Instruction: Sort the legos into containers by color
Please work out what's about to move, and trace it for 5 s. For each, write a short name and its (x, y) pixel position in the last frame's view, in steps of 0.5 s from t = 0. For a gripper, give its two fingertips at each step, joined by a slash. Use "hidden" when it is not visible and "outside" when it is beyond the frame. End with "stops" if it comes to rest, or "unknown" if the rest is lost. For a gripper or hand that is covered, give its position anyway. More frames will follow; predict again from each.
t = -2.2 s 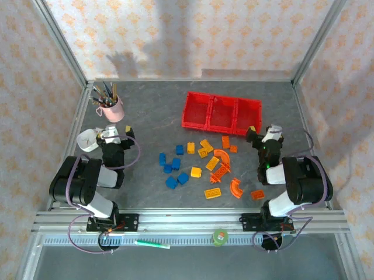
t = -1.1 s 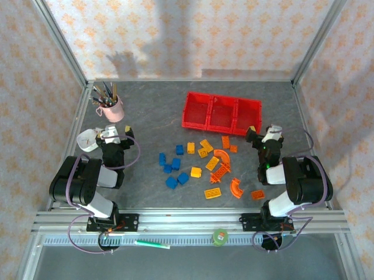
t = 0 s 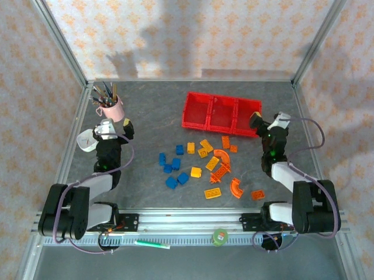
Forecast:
robot's left gripper: (103, 124)/(125, 119) (103, 127)/(119, 117) (122, 132)/(138, 124) (146, 138)/(162, 133) (157, 137)/(174, 133) (159, 136)/(176, 132) (159, 134)/(176, 130) (156, 133)/(174, 129) stops
robot's right gripper: (258, 114)/(277, 121) (253, 121)/(267, 133) (241, 128)/(257, 139) (227, 138)/(246, 145) (232, 146)/(245, 150) (232, 148)/(242, 150) (236, 147)/(246, 150) (232, 151)/(244, 153) (232, 146)/(242, 148) (235, 147)/(242, 148) (230, 132)/(236, 133)

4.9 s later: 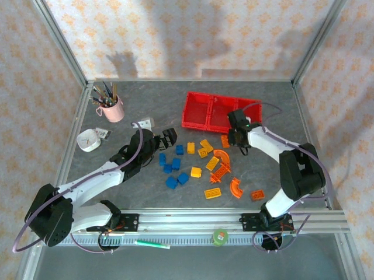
rectangular orange brick: (225, 142) (225, 142) (225, 142) (225, 142) hidden hidden hidden hidden hidden (198, 111) (199, 110)
robot's left gripper: (155, 135)/(173, 130) (144, 130)/(162, 124) (143, 130)/(161, 124) (154, 133)/(172, 129) (165, 138)/(182, 135) (165, 139)/(183, 135) (164, 138)/(181, 134) (163, 138)/(181, 134) (150, 133)/(167, 126) (141, 131)/(159, 123) (146, 129)/(164, 122)
robot's right gripper: (234, 140)/(240, 141) (205, 111)/(210, 112) (193, 100)/(204, 101) (207, 121)/(221, 122) (220, 140)/(234, 143) (220, 142)/(232, 144) (225, 142)/(232, 143) (229, 145)/(234, 146) (216, 126)/(220, 127) (197, 104)/(202, 104) (200, 104)/(211, 105)

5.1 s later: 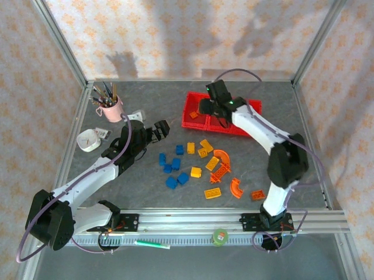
curved orange brick: (223, 156) (223, 156) (223, 156) (225, 156) (227, 156) (229, 156) (229, 153) (225, 137) (214, 119) (204, 116) (194, 113)
robot's left gripper: (148, 129)/(165, 123) (161, 138)/(178, 134) (163, 143)/(180, 138) (162, 143)/(179, 138) (163, 142)/(180, 137) (162, 138)/(180, 133) (164, 137)/(181, 133) (166, 135)/(184, 132) (154, 132)/(171, 126) (152, 132)/(169, 126) (156, 133)/(174, 129)
robot's right gripper: (203, 107)/(215, 108) (217, 140)/(231, 141) (218, 153)/(233, 154) (220, 155)/(232, 156) (228, 155)/(239, 157) (226, 161)/(239, 163) (231, 161)/(239, 162) (229, 146)/(236, 147) (209, 116)/(216, 117) (196, 103)/(206, 104) (210, 118)/(224, 120)

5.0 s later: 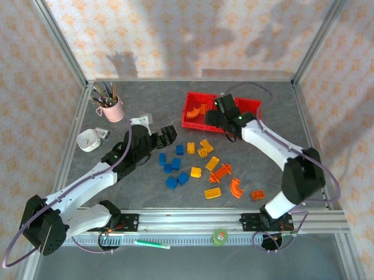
orange lego chassis plate: (220, 173) (220, 173) (220, 173) (220, 173) (220, 174) (221, 176) (214, 154) (206, 131) (199, 111) stops
robot's left gripper: (156, 133)/(173, 128) (168, 150)/(185, 149) (171, 156)/(188, 156) (172, 155)/(188, 154) (172, 157)/(189, 156) (173, 155)/(190, 154) (171, 153)/(188, 151) (160, 142)/(178, 138) (156, 139)/(174, 134) (159, 136)/(177, 132) (171, 146)/(188, 144)
robot's right gripper: (209, 117)/(223, 119) (222, 149)/(237, 154) (217, 170)/(230, 175) (215, 169)/(225, 175) (219, 168)/(227, 173) (220, 170)/(227, 173) (219, 163)/(224, 165) (210, 130)/(215, 131) (195, 104)/(200, 106) (195, 103)/(206, 105) (215, 132)/(229, 136)

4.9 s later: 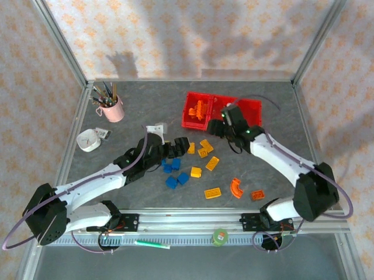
curved orange brick: (236, 188) (235, 188) (235, 188) (234, 188) (234, 188) (225, 171) (208, 137) (196, 110) (197, 116) stops
robot's left gripper: (169, 142)/(187, 140) (175, 157)/(192, 156) (174, 160)/(191, 158) (174, 160)/(191, 158) (173, 159)/(190, 157) (172, 158)/(189, 156) (159, 145)/(177, 141) (156, 140)/(173, 135) (158, 139)/(175, 135) (171, 149)/(187, 147) (182, 159)/(198, 159)
robot's right gripper: (211, 126)/(226, 129) (220, 158)/(236, 161) (225, 174)/(241, 178) (226, 177)/(239, 181) (228, 179)/(237, 181) (223, 170)/(230, 171) (204, 125)/(210, 126) (192, 98)/(200, 99) (197, 103)/(209, 104) (223, 127)/(240, 133) (241, 159)/(260, 170)

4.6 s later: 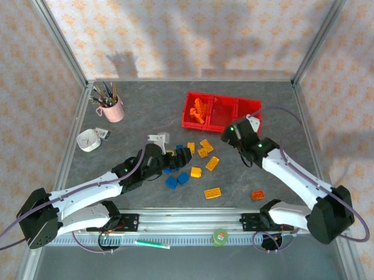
rectangular orange brick: (258, 195) (255, 197) (252, 199) (249, 201) (247, 202) (246, 203) (244, 205) stops
robot's left gripper: (173, 152)/(190, 150) (182, 159)/(199, 159) (181, 158)/(197, 158) (179, 157)/(196, 158) (178, 158)/(195, 159) (176, 156)/(193, 157) (175, 156)/(193, 158) (175, 155)/(193, 157) (172, 152)/(189, 154) (170, 153)/(187, 155) (169, 153)/(186, 155)
robot's right gripper: (228, 133)/(247, 140) (242, 162)/(261, 174) (245, 172)/(261, 187) (228, 161)/(243, 176) (238, 173)/(255, 187) (238, 182)/(255, 195) (232, 182)/(250, 195) (222, 174)/(240, 187) (224, 187)/(244, 200) (223, 187)/(241, 201) (214, 170)/(232, 183)

